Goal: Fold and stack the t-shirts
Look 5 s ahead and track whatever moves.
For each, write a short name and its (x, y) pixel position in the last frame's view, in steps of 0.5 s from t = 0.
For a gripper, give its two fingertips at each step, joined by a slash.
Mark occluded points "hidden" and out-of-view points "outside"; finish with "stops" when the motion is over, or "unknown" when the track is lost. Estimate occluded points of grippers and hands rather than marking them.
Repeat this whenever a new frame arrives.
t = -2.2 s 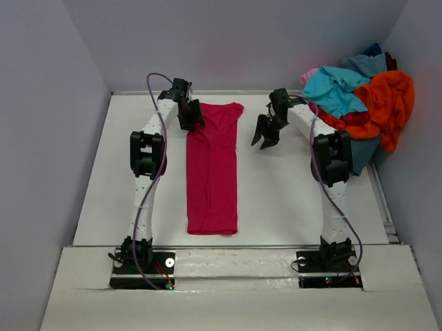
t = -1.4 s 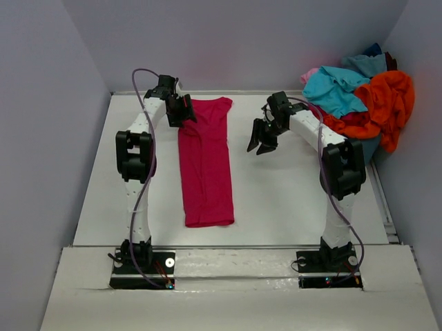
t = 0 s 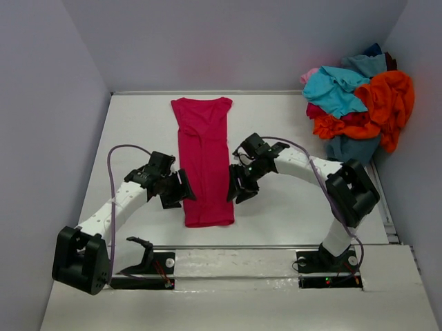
left gripper: (196, 200)/(182, 207) (198, 199)/(184, 207) (204, 192)/(190, 199) (212, 181)/(199, 188) (213, 180)/(200, 186) (212, 184)/(198, 189) (209, 187)/(195, 193) (206, 197)/(192, 203) (203, 204)/(189, 211) (201, 208)/(186, 216) (199, 217)/(184, 224)
right gripper: (227, 201)/(236, 203) (216, 213)/(226, 214) (211, 214)/(221, 216) (213, 218)/(222, 219) (220, 227)/(229, 228) (222, 229)/(231, 230) (218, 219)/(227, 220) (208, 201)/(218, 202) (213, 203)/(223, 204) (217, 208)/(227, 210) (223, 209)/(236, 212)

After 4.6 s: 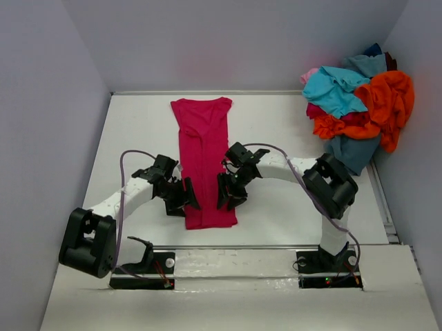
left gripper: (200, 209)/(186, 217) (199, 217)/(185, 224) (200, 217)/(186, 225) (203, 215)/(188, 225) (202, 219)/(188, 229) (200, 219)/(186, 230) (199, 217)/(185, 228) (201, 214)/(188, 226) (201, 214)/(189, 224) (198, 217)/(191, 222) (196, 219)/(191, 221)
right gripper: (218, 209)/(228, 210) (224, 209)/(237, 212) (228, 208)/(242, 214) (229, 209)/(241, 217) (226, 208)/(237, 219) (225, 208)/(235, 219) (225, 209)/(235, 221) (224, 209)/(234, 221) (222, 208)/(232, 218) (222, 209)/(232, 217) (224, 210)/(230, 214)

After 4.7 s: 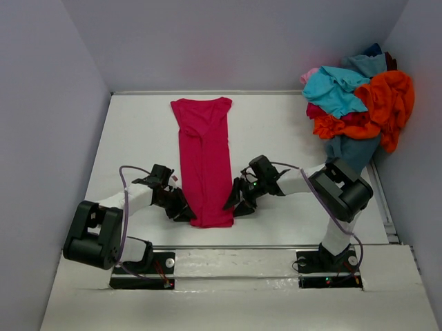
crimson t-shirt: (205, 162) (205, 162) (205, 162) (205, 162) (206, 166) (206, 168) (205, 162) (204, 155) (204, 150) (204, 147) (204, 146)
left gripper: (197, 219)/(191, 221) (196, 219)/(191, 221) (195, 218)/(191, 220) (194, 219)/(191, 221) (197, 225)/(193, 226) (197, 226)/(193, 228) (199, 208)/(195, 210) (199, 191)/(196, 193) (197, 177)/(194, 179) (194, 165)/(191, 167) (193, 160)/(190, 161)
right gripper: (222, 210)/(232, 217) (225, 211)/(229, 213) (228, 213)/(231, 214) (230, 214)/(232, 215) (231, 220)/(233, 220) (233, 220)/(235, 221) (225, 207)/(227, 208) (222, 189)/(224, 190) (222, 168)/(224, 169) (222, 156)/(224, 157) (222, 152)/(224, 153)

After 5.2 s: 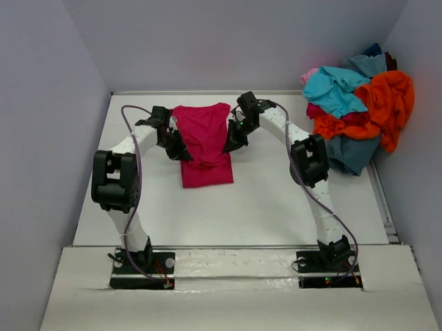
left gripper: (193, 159)/(190, 161) (193, 154)/(189, 157) (197, 151)/(183, 159) (194, 147)/(180, 155) (199, 157)/(186, 165) (205, 158)/(192, 165) (208, 155)/(194, 161) (206, 147)/(192, 153) (205, 143)/(192, 149) (205, 142)/(191, 147) (204, 139)/(191, 146)
right gripper: (222, 152)/(224, 152) (223, 146)/(227, 149) (221, 147)/(231, 152) (224, 148)/(233, 152) (223, 154)/(225, 155) (220, 158)/(222, 159) (218, 157)/(221, 158) (215, 152)/(224, 154) (216, 148)/(225, 151) (219, 146)/(227, 149) (224, 142)/(226, 143)

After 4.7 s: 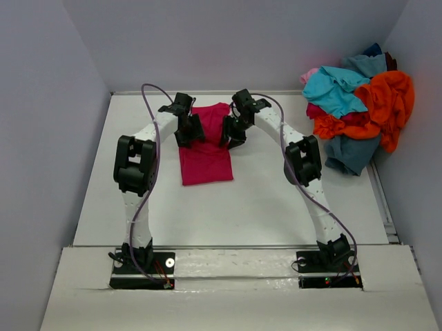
left gripper: (204, 141)/(191, 147) (203, 139)/(189, 146) (200, 137)/(185, 144) (196, 135)/(182, 142) (202, 143)/(188, 148) (209, 152)/(195, 157) (211, 149)/(197, 153) (210, 144)/(196, 148) (206, 141)/(192, 145) (201, 139)/(187, 143) (198, 138)/(182, 143)
right gripper: (220, 146)/(228, 149) (224, 141)/(227, 142) (226, 138)/(231, 140) (227, 136)/(234, 138) (223, 143)/(227, 145) (218, 150)/(220, 151) (214, 144)/(218, 146) (212, 139)/(219, 142) (213, 139)/(220, 141) (214, 139)/(223, 141) (216, 140)/(226, 142)

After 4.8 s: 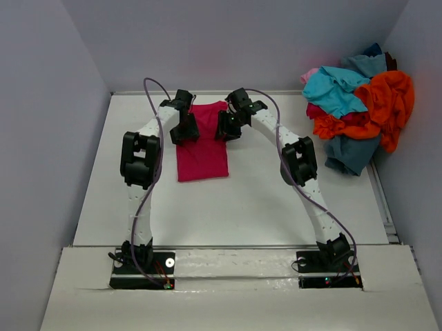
left gripper: (198, 140)/(183, 144) (198, 136)/(180, 141) (196, 144)/(177, 152) (195, 165)/(177, 174) (188, 166)/(172, 177) (185, 170)/(170, 183) (190, 170)/(175, 182) (191, 170)/(178, 181) (188, 173)/(180, 181) (185, 177)/(181, 181) (184, 178)/(182, 181)
right gripper: (215, 139)/(224, 141) (217, 142)/(230, 144) (222, 152)/(235, 155) (223, 168)/(236, 174) (221, 168)/(234, 174) (219, 169)/(231, 176) (217, 171)/(228, 179) (216, 173)/(226, 180) (218, 173)/(224, 178) (219, 174)/(223, 176) (222, 174)/(224, 175)

